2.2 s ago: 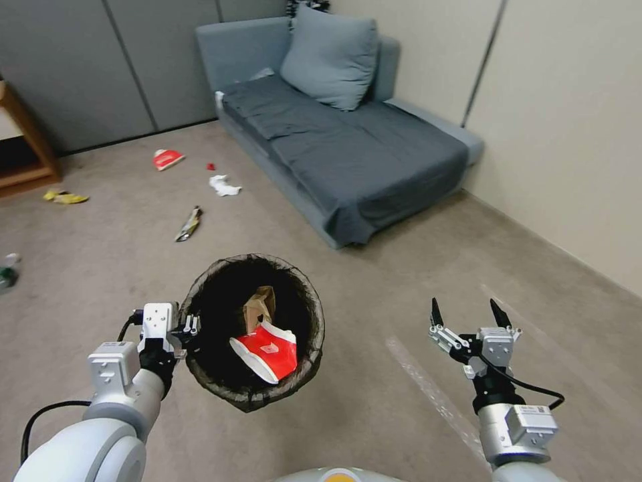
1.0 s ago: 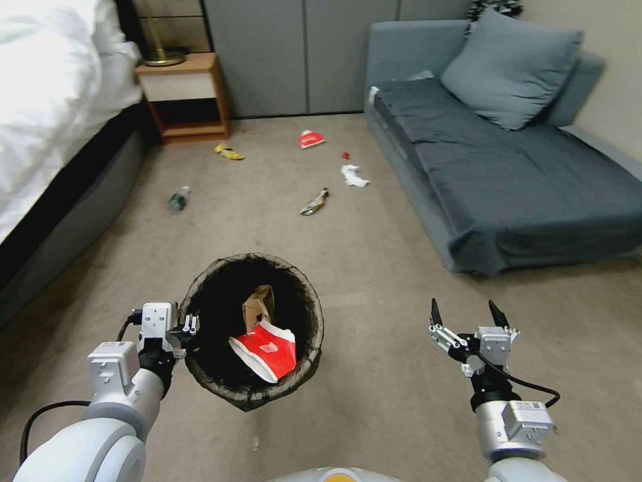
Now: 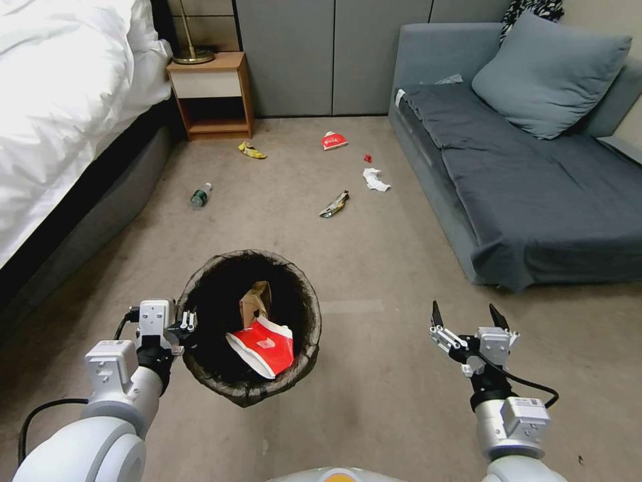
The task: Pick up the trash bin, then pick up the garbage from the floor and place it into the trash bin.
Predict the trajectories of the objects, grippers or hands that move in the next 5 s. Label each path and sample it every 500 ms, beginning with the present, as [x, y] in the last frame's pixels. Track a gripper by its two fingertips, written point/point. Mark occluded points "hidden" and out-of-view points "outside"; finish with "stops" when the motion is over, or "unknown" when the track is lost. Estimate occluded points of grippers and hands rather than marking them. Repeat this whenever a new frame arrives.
silver and yellow snack wrapper: [335, 205] [336, 217] [336, 229] [336, 244] [338, 263] [339, 282] [339, 297] [339, 301] [339, 301] [339, 303] [339, 316]
crumpled white tissue: [375, 181] [378, 190] [380, 200] [383, 212] [386, 226] [389, 242] [391, 253] [392, 256] [392, 256] [393, 258] [395, 268]

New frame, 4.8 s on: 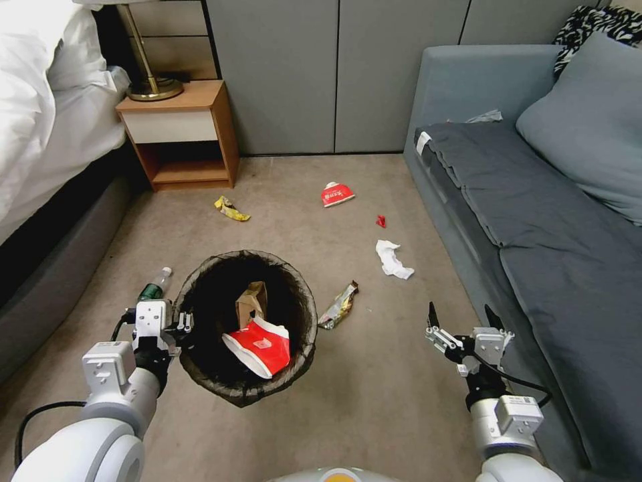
trash bin with black liner: [246, 326] [246, 326] [246, 326] [242, 326] [238, 326] [232, 329] [225, 330] [221, 329] stops
silver and yellow snack wrapper: [339, 306] [340, 332] [341, 357] stops
crumpled white tissue: [393, 260] [398, 279] [402, 298] stops
robot's left gripper: [187, 297]/[188, 297] [187, 297]/[189, 297] [187, 297]/[188, 297] [186, 297]/[187, 297] [179, 298]/[180, 298] [173, 302]/[174, 302] [161, 304]/[162, 303] [159, 305]/[160, 304] stops
robot's right gripper: [486, 307]/[432, 304] [486, 307]/[432, 304] [486, 307]/[432, 304] [485, 307]/[431, 304] [471, 300]/[421, 299] [417, 299]/[377, 303] [386, 322]/[352, 323] [376, 340]/[344, 337] [372, 342]/[341, 340] [369, 351]/[338, 349] [361, 351]/[339, 350]

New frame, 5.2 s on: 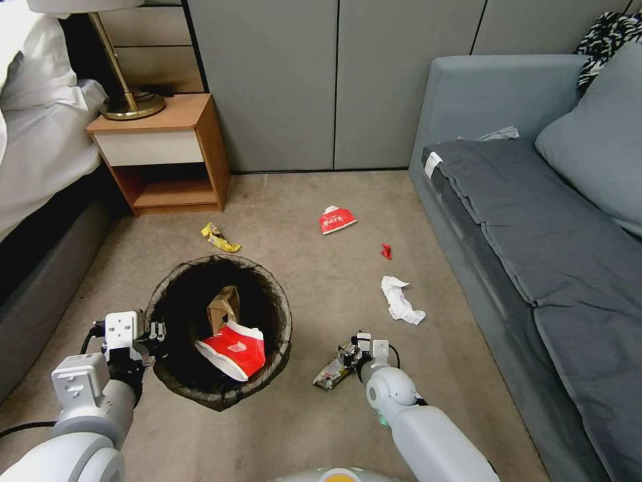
trash bin with black liner: [220, 331] [221, 330] [222, 331] [227, 337] [230, 343] stops
silver and yellow snack wrapper: [338, 363] [340, 341] [339, 309] [324, 248] [279, 241] [236, 289] [211, 320] [211, 329] [209, 337] stops
robot's left gripper: [157, 307]/[158, 307] [158, 305]/[159, 305] [159, 304]/[160, 304] [165, 310]/[167, 310] [171, 316]/[172, 316] stops
robot's right gripper: [355, 352]/[339, 351] [345, 348]/[344, 348] [350, 289]/[350, 289] [332, 222]/[332, 222] [261, 215]/[261, 215] [212, 269]/[212, 269] [201, 292]/[196, 297] [218, 278]/[188, 310] [248, 260]/[204, 303] [310, 226]/[265, 256] [431, 232]/[380, 246]

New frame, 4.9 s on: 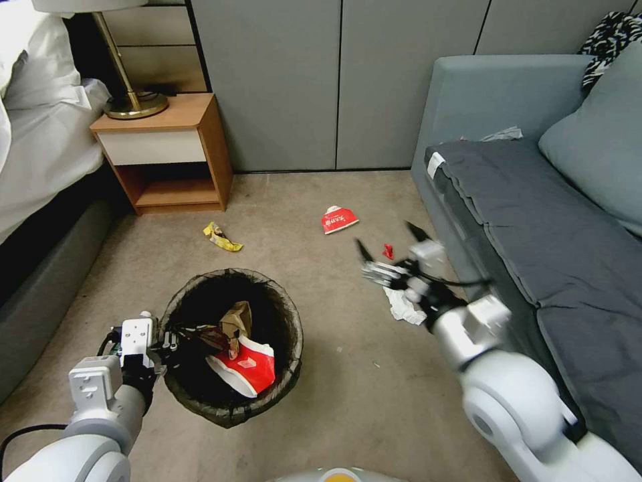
trash bin with black liner: [231, 346] [236, 336] [238, 333] [239, 334] [238, 335] [238, 332] [238, 332] [238, 331] [238, 334] [234, 338] [232, 339]
silver and yellow snack wrapper: [209, 339] [215, 329] [217, 327] [218, 328] [217, 328] [217, 326] [217, 325] [217, 324] [217, 327] [213, 331] [210, 333]
crumpled white tissue: [402, 301] [402, 301] [403, 304] [404, 310] [407, 324] [410, 338] [415, 359] [420, 380] [423, 390] stops
robot's right gripper: [411, 225]/[362, 241] [478, 282]/[422, 289] [498, 281]/[440, 283] [493, 289]/[436, 291] [486, 289]/[430, 292] [486, 290]/[430, 292] [482, 290]/[426, 293] [480, 291]/[425, 293] [474, 294]/[423, 297] [454, 333]/[413, 337] [437, 357]/[401, 360]

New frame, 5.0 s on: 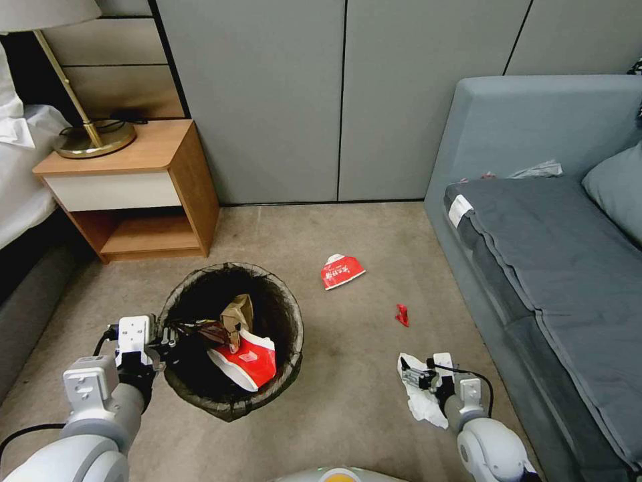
trash bin with black liner: [232, 339] [230, 344] [230, 346] [230, 347] [230, 348] [230, 352] [231, 356] [232, 356] [233, 353] stops
silver and yellow snack wrapper: [210, 333] [208, 338] [208, 339] [208, 341] [208, 342] [208, 345] [208, 348] [209, 348] [210, 346] stops
crumpled white tissue: [423, 392] [423, 392] [422, 390] [420, 389] [420, 378] [429, 330] [421, 285] [346, 259] [274, 301] [214, 341] [208, 347]
robot's left gripper: [171, 313]/[173, 313] [169, 318]/[170, 318] [168, 321]/[169, 321] [169, 321]/[170, 321] [170, 321]/[171, 321] [170, 324]/[171, 324] [171, 327]/[172, 327] [173, 327]/[174, 327] [175, 322]/[176, 322] stops
robot's right gripper: [437, 357]/[401, 360] [430, 370]/[396, 371] [427, 374]/[394, 376] [423, 374]/[400, 375] [418, 375]/[408, 375] [429, 330]/[429, 330] [418, 251]/[418, 251] [351, 238]/[350, 238] [248, 291]/[247, 291] [200, 326]/[200, 326] [205, 324]/[200, 328]

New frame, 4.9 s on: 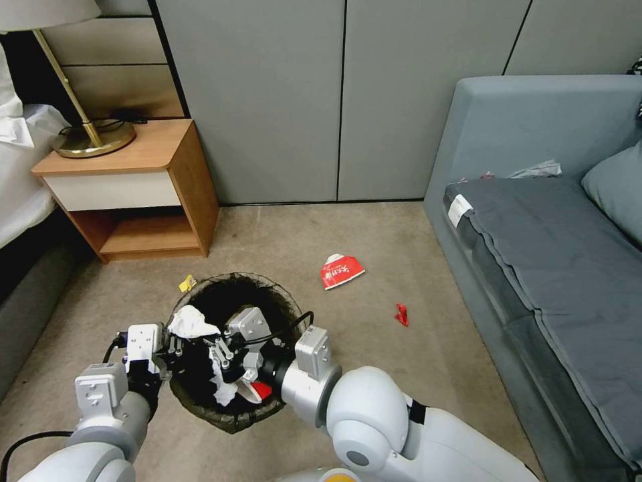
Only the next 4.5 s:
trash bin with black liner: [237, 350] [237, 350] [237, 352] [238, 351] [239, 349] [239, 344] [241, 339] stops
silver and yellow snack wrapper: [215, 343] [215, 343] [214, 342] [214, 341] [213, 345] [214, 355] stops
crumpled white tissue: [208, 349] [212, 335] [235, 383] [237, 381] [239, 380] [242, 377] [248, 373] [249, 370] stops
robot's left gripper: [178, 322]/[179, 322] [180, 321]/[181, 321] [180, 322]/[181, 322] [180, 321]/[181, 321] [180, 319]/[181, 319] [178, 317]/[179, 317] [181, 313]/[182, 313] stops
robot's right gripper: [199, 328]/[198, 329] [220, 310]/[194, 331] [239, 289]/[190, 325] [259, 271]/[209, 305] [344, 233]/[297, 258] [426, 239]/[376, 253] [464, 279]/[411, 285] [471, 284]/[417, 288] [468, 288]/[415, 291] [460, 296]/[410, 298]

